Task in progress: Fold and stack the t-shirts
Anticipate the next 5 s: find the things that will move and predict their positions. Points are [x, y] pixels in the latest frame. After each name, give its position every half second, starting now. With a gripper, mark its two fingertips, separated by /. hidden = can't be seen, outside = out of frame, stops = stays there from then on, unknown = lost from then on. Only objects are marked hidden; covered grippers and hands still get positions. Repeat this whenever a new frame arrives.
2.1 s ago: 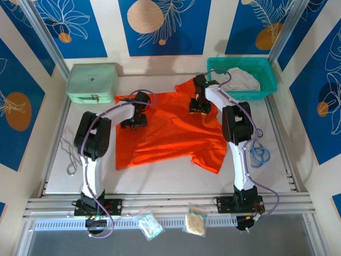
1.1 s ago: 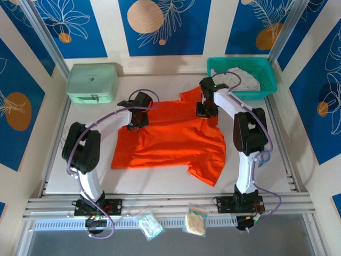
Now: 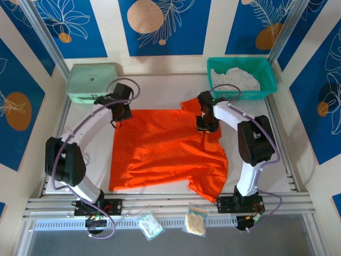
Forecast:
robot's left gripper: [113, 117]/[125, 115] [114, 116]/[123, 115] [115, 113]/[123, 112] [123, 110]/[124, 110] [121, 111]/[121, 111] [121, 112]/[121, 112] [121, 101]/[121, 101] [117, 109]/[118, 109] [116, 121]/[116, 121] [116, 118]/[116, 118] [117, 118]/[117, 118]
robot's right gripper: [201, 131]/[207, 131] [206, 133]/[209, 134] [208, 136]/[210, 136] [206, 130]/[209, 130] [197, 105]/[208, 105] [201, 110]/[205, 110] [202, 101]/[202, 101] [202, 120]/[202, 120] [197, 132]/[208, 132] [203, 121]/[210, 122] [203, 121]/[209, 122]

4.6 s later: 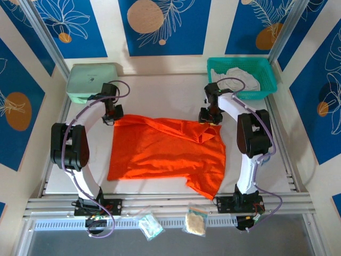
orange t-shirt: [168, 151] [169, 149] [169, 148] [168, 131] [179, 133] [166, 149] [161, 139] [170, 125] [170, 122] [170, 127] [170, 132]
robot's left gripper: [116, 118]/[116, 118] [117, 118]/[117, 118] [117, 118]/[117, 118] [103, 88]/[104, 88] [71, 89]/[71, 89] [60, 88]/[60, 88] [91, 88]/[92, 88] [120, 93]/[120, 92] [121, 95]/[121, 95] [119, 101]/[119, 101] [117, 112]/[118, 112]
robot's right gripper: [203, 123]/[211, 123] [202, 121]/[208, 122] [206, 120]/[206, 120] [225, 88]/[226, 88] [277, 103]/[278, 102] [279, 95]/[280, 94] [223, 68]/[223, 68] [200, 68]/[200, 68] [200, 77]/[200, 77] [202, 90]/[203, 90] [205, 112]/[206, 112]

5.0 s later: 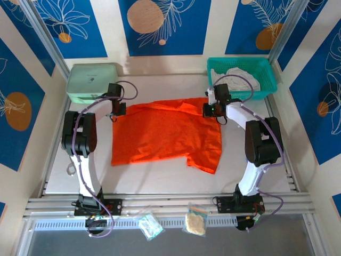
robot's left gripper: [117, 112]/[118, 112] [111, 108]/[117, 108] [97, 95]/[111, 93] [95, 106]/[108, 103] [96, 110]/[109, 107] [99, 113]/[111, 111] [115, 103]/[117, 103] [119, 111]/[120, 110] [118, 121]/[119, 121] [118, 125]/[118, 125] [95, 133]/[107, 129]
robot's right gripper: [206, 112]/[206, 112] [207, 114]/[208, 114] [198, 123]/[207, 122] [189, 96]/[189, 96] [186, 110]/[186, 110] [185, 124]/[186, 124] [189, 129]/[190, 129] [193, 130]/[193, 131] [194, 134]/[194, 134] [203, 138]/[204, 138] [210, 138]/[213, 138]

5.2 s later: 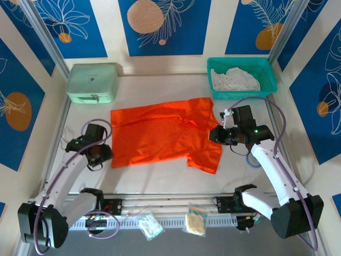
robot's left gripper: [99, 159]/[109, 155] [108, 170]/[115, 164] [111, 169]/[117, 163] [112, 167]/[113, 167] [112, 166]/[112, 166] [112, 165]/[112, 165] [114, 156]/[115, 156] [113, 155]/[113, 155] [109, 153]/[109, 153] [108, 145]/[108, 145] [107, 143]/[108, 143]
robot's right gripper: [210, 136]/[213, 137] [210, 136]/[213, 136] [207, 135]/[213, 136] [195, 142]/[201, 135] [213, 177]/[211, 165] [213, 181]/[210, 169] [209, 175]/[209, 174] [215, 170]/[215, 169] [210, 147]/[210, 147] [207, 131]/[207, 131] [206, 127]/[206, 127]

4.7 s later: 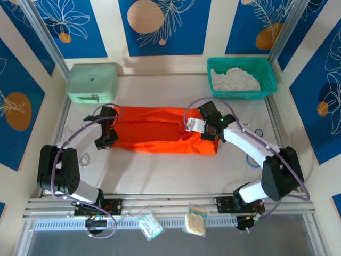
robot's left gripper: [107, 144]/[108, 144] [106, 140]/[108, 139] [97, 141]/[112, 135] [102, 146]/[108, 143] [111, 143]/[116, 141] [114, 134]/[118, 133] [108, 132]/[122, 128] [120, 104]/[127, 102] [120, 117]/[127, 116] [120, 141]/[128, 139] [138, 157]/[146, 153]
robot's right gripper: [207, 129]/[207, 129] [205, 126]/[206, 126] [203, 124]/[203, 123] [202, 117]/[206, 113] [209, 116]/[211, 115] [219, 127]/[220, 127] [210, 139]/[210, 139] [205, 146]/[205, 146] [200, 137]/[200, 137] [195, 118]/[195, 119] [188, 105]/[188, 105]

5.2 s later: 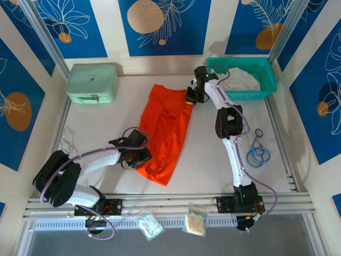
robot's left gripper: [140, 162]/[149, 158] [133, 166]/[146, 159] [135, 160]/[140, 158] [142, 164]/[147, 161] [136, 149]/[146, 146] [125, 101]/[147, 111] [143, 138]/[147, 161] [153, 167]/[147, 186] [152, 168]/[146, 185] [150, 171]/[146, 182] [149, 174]/[149, 174]
robot's right gripper: [187, 103]/[188, 103] [189, 98]/[190, 98] [186, 126]/[186, 126] [186, 120]/[186, 121] [188, 114]/[188, 114] [194, 111]/[206, 102] [195, 173]/[195, 151] [192, 187]/[190, 169] [190, 183]/[188, 169] [189, 182]/[188, 172] [187, 174]/[187, 174]

